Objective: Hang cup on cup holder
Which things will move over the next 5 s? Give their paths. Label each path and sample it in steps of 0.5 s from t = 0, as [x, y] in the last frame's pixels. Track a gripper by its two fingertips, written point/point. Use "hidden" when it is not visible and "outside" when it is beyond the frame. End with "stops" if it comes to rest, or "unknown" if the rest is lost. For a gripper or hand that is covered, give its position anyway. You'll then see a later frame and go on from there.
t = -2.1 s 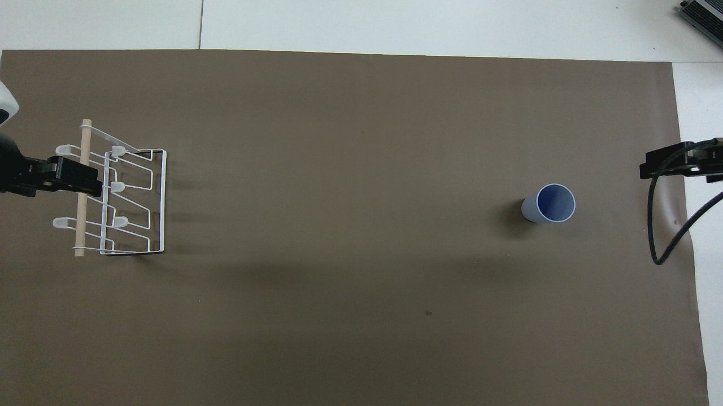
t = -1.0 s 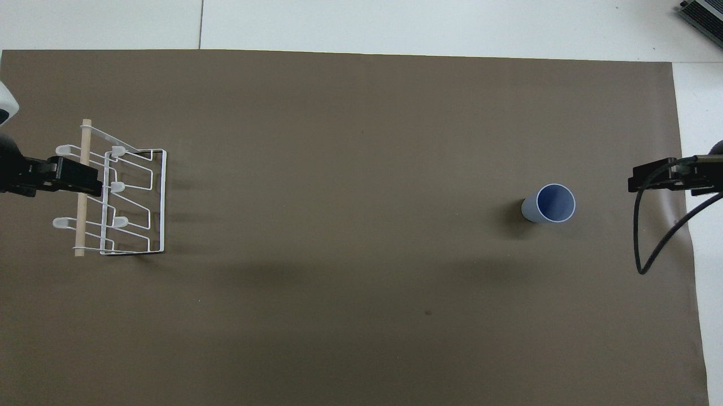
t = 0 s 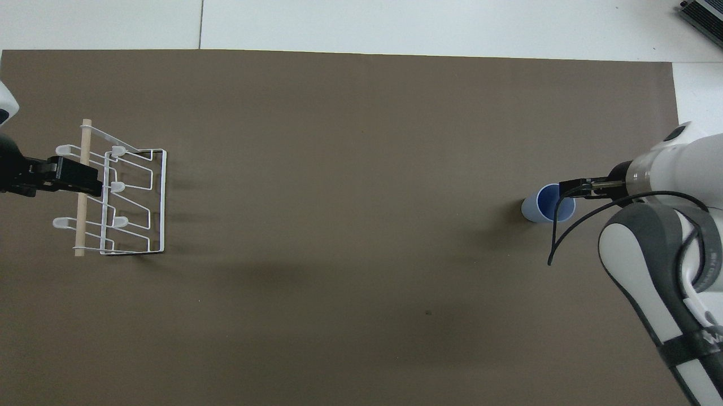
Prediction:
blue plastic cup: [549, 204] [549, 204] [549, 204] [550, 206] [552, 209] [546, 208] [532, 206] [503, 208] [457, 209] [397, 209] [335, 202]
robot's left gripper: [95, 189]/[32, 189] [95, 189]/[32, 189] [95, 189]/[32, 189] [95, 189]/[32, 189] [95, 189]/[32, 189] [95, 189]/[32, 189] [95, 189]/[32, 190] [94, 189]/[32, 189] [91, 188]/[28, 191] [122, 171]/[75, 208] [157, 154]/[137, 217]
robot's right gripper: [609, 191]/[562, 192] [598, 195]/[555, 198] [591, 204]/[549, 208] [583, 206]/[558, 209] [570, 206]/[567, 207] [570, 207]/[567, 207] [552, 206]/[550, 206] [520, 206]/[518, 206] [476, 205]/[475, 205] [412, 209]/[411, 210] [360, 201]/[359, 201]

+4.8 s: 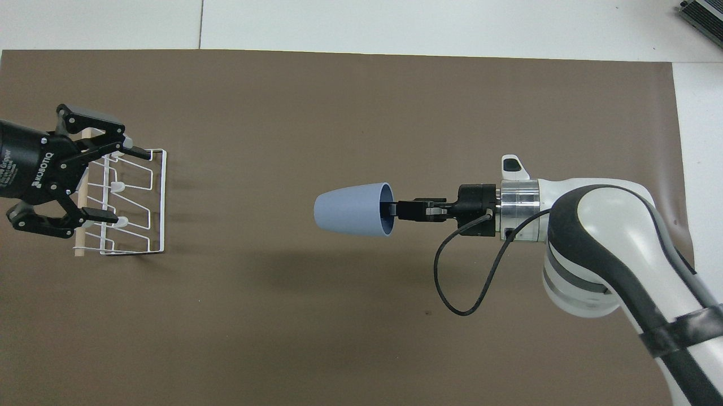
blue plastic cup: [356, 210] [301, 190] [265, 198] [246, 193] [236, 191] [234, 191] [234, 194] [230, 197] [207, 202] [176, 201] [121, 178]
robot's left gripper: [144, 157]/[114, 214] [171, 153]/[162, 219] [194, 153]/[188, 223] [216, 160]/[210, 228] [218, 159]/[213, 228] [218, 159]/[213, 230] [223, 163]/[220, 218] [230, 171]/[224, 226] [226, 174]/[218, 228] [171, 173]/[159, 222] [113, 143]/[98, 187]
robot's right gripper: [376, 210]/[375, 210] [324, 193]/[323, 192] [292, 202]/[290, 202] [270, 199]/[268, 198] [266, 197]/[264, 197] [264, 198]/[263, 197] [264, 200]/[262, 200] [268, 199]/[262, 197] [284, 202]/[258, 191] [294, 192]/[265, 180] [325, 182]/[287, 184]

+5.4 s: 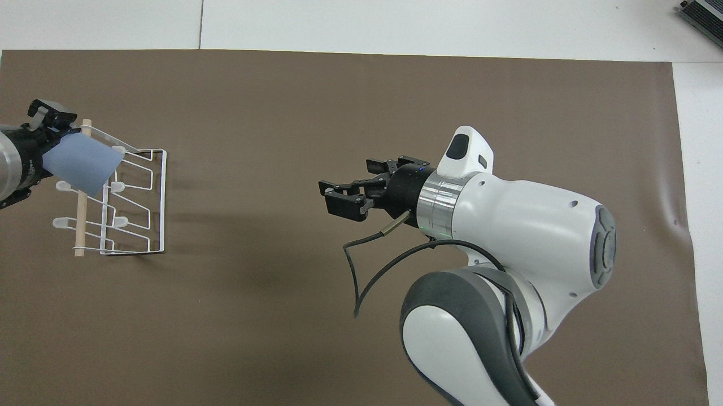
blue plastic cup: [82, 162] [82, 143] [86, 135] [94, 131] [102, 138] [112, 147] [118, 153] [133, 161] stops
robot's left gripper: [70, 128]/[46, 167] [72, 112]/[40, 143] [79, 102]/[48, 131] [80, 95]/[48, 123] [91, 107]/[60, 133] [100, 115]/[70, 141] [108, 123]/[78, 148] [113, 118]/[74, 150] [111, 105]/[75, 141] [110, 108]/[70, 144] [116, 162]/[60, 182]
robot's right gripper: [366, 166]/[322, 186] [417, 145]/[377, 182] [507, 135]/[463, 169] [560, 148]/[508, 163] [635, 173]/[577, 179] [682, 191]/[623, 190] [682, 194]/[624, 192] [676, 187]/[619, 188] [678, 186]/[621, 187] [687, 187]/[630, 187] [690, 188]/[633, 187]

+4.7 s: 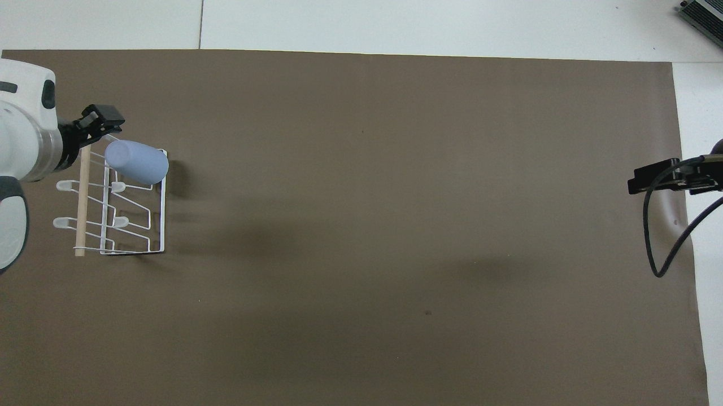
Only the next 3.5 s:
robot's left gripper: [112, 128]/[65, 159] [108, 180]/[48, 193] [87, 204]/[21, 206] [84, 204]/[19, 207] [95, 205]/[31, 206] [95, 216]/[30, 216] [100, 201]/[37, 202] [101, 195]/[39, 192]

